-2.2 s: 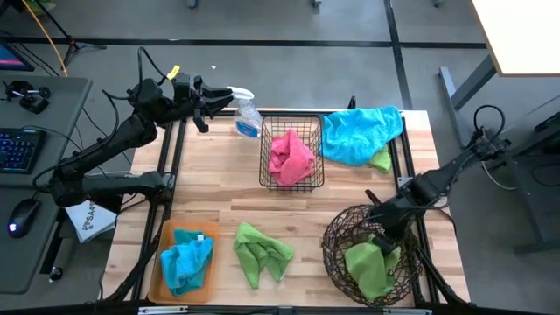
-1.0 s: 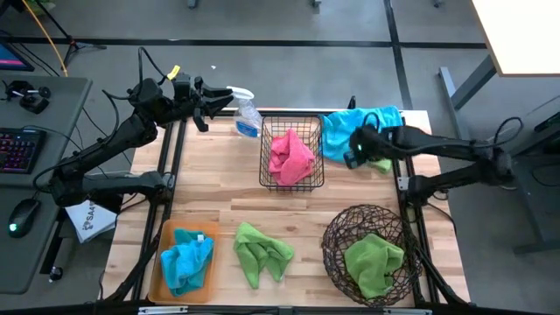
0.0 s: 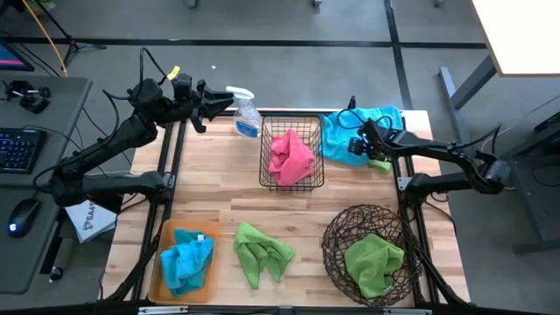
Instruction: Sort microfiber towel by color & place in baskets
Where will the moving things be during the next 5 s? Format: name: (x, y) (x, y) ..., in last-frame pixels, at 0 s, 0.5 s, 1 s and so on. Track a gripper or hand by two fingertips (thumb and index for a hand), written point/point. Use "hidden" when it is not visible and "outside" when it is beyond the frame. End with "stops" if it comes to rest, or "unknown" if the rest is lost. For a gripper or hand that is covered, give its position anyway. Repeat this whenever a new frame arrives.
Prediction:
blue microfiber towel: (359, 133) (352, 132) (336, 109) (283, 151) (284, 162) (274, 171) (247, 179) (220, 186) (200, 202) (189, 229) (185, 241)
robot's left gripper: (233, 95)/(233, 100) (233, 95)/(233, 100) (233, 95)/(233, 100) (256, 108)/(254, 118) (282, 129)/(278, 144) (290, 148)/(281, 160) (281, 151)/(281, 152) (228, 161)/(228, 161) (191, 189)/(191, 189) (179, 233)/(179, 233) (182, 259)/(182, 259)
robot's right gripper: (355, 149)/(367, 153) (351, 128)/(351, 128) (348, 93)/(348, 93) (296, 128)/(296, 128) (287, 140)/(287, 140) (287, 140)/(287, 140) (288, 133)/(288, 131) (299, 129)/(301, 114) (299, 132)/(305, 122) (306, 169)/(311, 155) (311, 183)/(316, 168)

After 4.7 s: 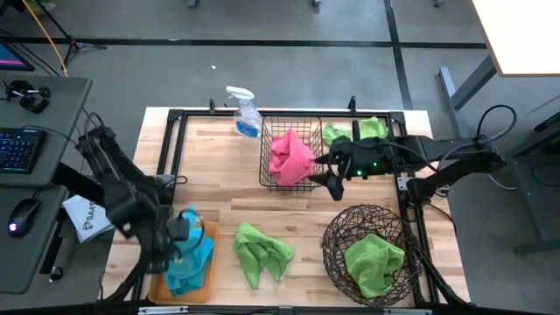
blue microfiber towel: (186, 238) (185, 244) (188, 256) (187, 254) (198, 244) (197, 245) stops
green microfiber towel: (262, 253) (262, 253) (262, 253) (262, 253) (262, 253) (262, 253) (262, 253) (262, 253) (261, 253) (273, 246) (338, 233)
orange plastic tray: (185, 262) (184, 262) (183, 262) (183, 262) (193, 249) stops
robot's left gripper: (171, 248)/(171, 248) (183, 273)/(183, 273) (185, 286)/(185, 286) (169, 262)/(169, 262) (190, 255)/(190, 255) (189, 262)/(188, 265) (180, 257)/(176, 270) (225, 200)/(224, 214) (230, 170)/(231, 184) (232, 163)/(233, 177) (231, 156)/(234, 170)
robot's right gripper: (309, 177)/(315, 162) (310, 182)/(317, 166) (310, 177)/(318, 162) (310, 173)/(319, 159) (311, 168)/(320, 154) (311, 167)/(320, 154) (310, 166)/(320, 153) (265, 231)/(270, 216) (267, 252)/(271, 237) (268, 241)/(268, 240) (347, 232)/(347, 232)

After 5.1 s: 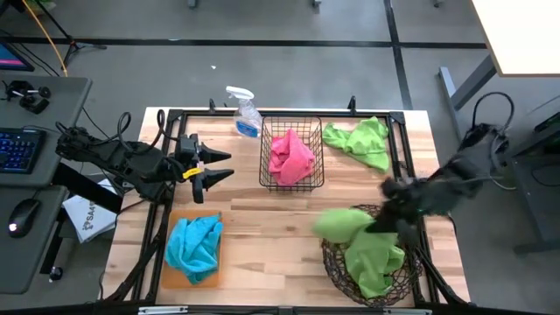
green microfiber towel: (357, 230) (388, 219) (427, 236) (385, 250) (373, 253) stops
green microfiber towel: (361, 143) (361, 143) (361, 143) (361, 143) (361, 143) (361, 143) (361, 143) (361, 143) (358, 144) (354, 148) (349, 172)
robot's left gripper: (231, 156)/(234, 170) (231, 156)/(234, 170) (230, 149)/(234, 163) (230, 149)/(234, 162) (231, 150)/(234, 163) (234, 171)/(232, 186) (233, 177)/(230, 194) (237, 155)/(238, 169) (242, 136)/(248, 146) (243, 123)/(250, 133) (218, 117)/(222, 132)
robot's right gripper: (365, 230)/(365, 229) (425, 219)/(425, 219) (447, 239)/(447, 239) (380, 247)/(380, 247) (354, 258)/(355, 257) (347, 275)/(354, 267) (347, 231)/(362, 225) (344, 142)/(357, 138) (354, 150)/(367, 151) (360, 159)/(366, 159) (356, 146)/(356, 146)

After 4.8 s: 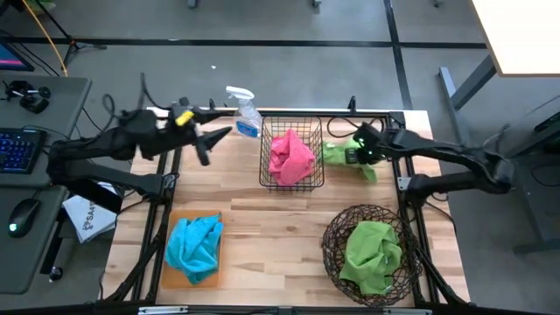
green microfiber towel: (350, 156) (347, 196) (353, 237) (363, 249) stops
robot's left gripper: (228, 113)/(234, 127) (224, 132)/(225, 149) (229, 132)/(228, 148) (230, 127)/(229, 141) (247, 135)/(247, 148) (248, 134)/(248, 147) (241, 132)/(241, 147) (234, 147)/(234, 152) (224, 164)/(224, 164) (226, 167)/(226, 167) (227, 168)/(227, 168)
robot's right gripper: (357, 159)/(358, 159) (349, 163)/(349, 163) (363, 248)/(363, 248) (399, 246)/(399, 246) (377, 253)/(377, 253) (367, 269)/(379, 261) (367, 237)/(381, 228) (352, 188)/(354, 187) (338, 164)/(338, 164) (342, 178)/(342, 178) (344, 176)/(344, 176)

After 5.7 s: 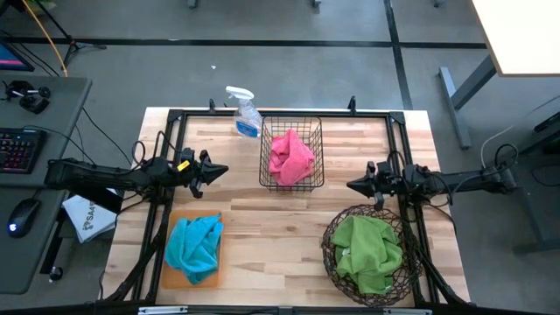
robot's left gripper: (228, 169)/(228, 169) (222, 169)/(222, 169) (221, 175)/(221, 175) (220, 183)/(220, 183) stops

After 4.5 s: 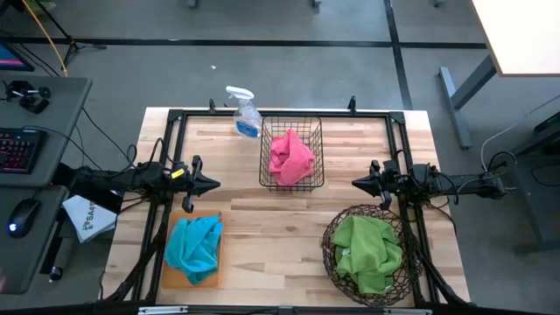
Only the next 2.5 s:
human hand: outside (0, 224)/(17, 213) (1, 219)/(27, 211) (2, 213)/(25, 205) (1, 215)/(21, 200) (1, 216)/(23, 198)

